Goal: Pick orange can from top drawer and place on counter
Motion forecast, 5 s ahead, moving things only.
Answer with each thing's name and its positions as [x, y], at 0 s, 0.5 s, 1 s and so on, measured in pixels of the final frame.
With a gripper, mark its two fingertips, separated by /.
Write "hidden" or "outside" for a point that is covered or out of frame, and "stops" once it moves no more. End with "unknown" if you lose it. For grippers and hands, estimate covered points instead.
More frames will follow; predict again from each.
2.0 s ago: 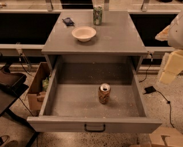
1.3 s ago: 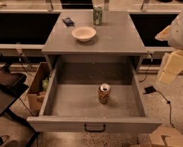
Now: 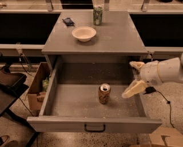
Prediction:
orange can: [104, 94] [104, 94] [104, 94] [104, 94] [104, 94] [104, 94] [105, 90] [117, 72] [135, 55] [145, 40] [148, 26]
robot gripper: [123, 96]/[130, 63] [114, 100]/[125, 69] [108, 102]/[118, 73] [104, 103]/[112, 75] [98, 103]/[106, 78] [97, 97]/[101, 83] [98, 91]/[101, 81] [109, 73]/[111, 63] [125, 52]/[127, 45] [136, 33]/[138, 28] [139, 18]/[141, 15]

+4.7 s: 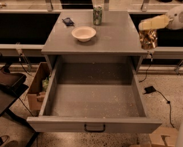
orange can: [148, 34] [148, 22] [148, 9] [135, 9] [123, 17] [115, 27] [113, 35] stops
robot gripper: [139, 27]/[141, 22] [139, 13]/[142, 11] [140, 0]/[142, 0] [127, 1]/[129, 0] [115, 11]/[118, 7] [107, 22]/[111, 17] [106, 30]/[110, 25] [106, 30]/[110, 24] [106, 30]/[111, 24] [104, 34]/[117, 23] [110, 33]/[126, 18]

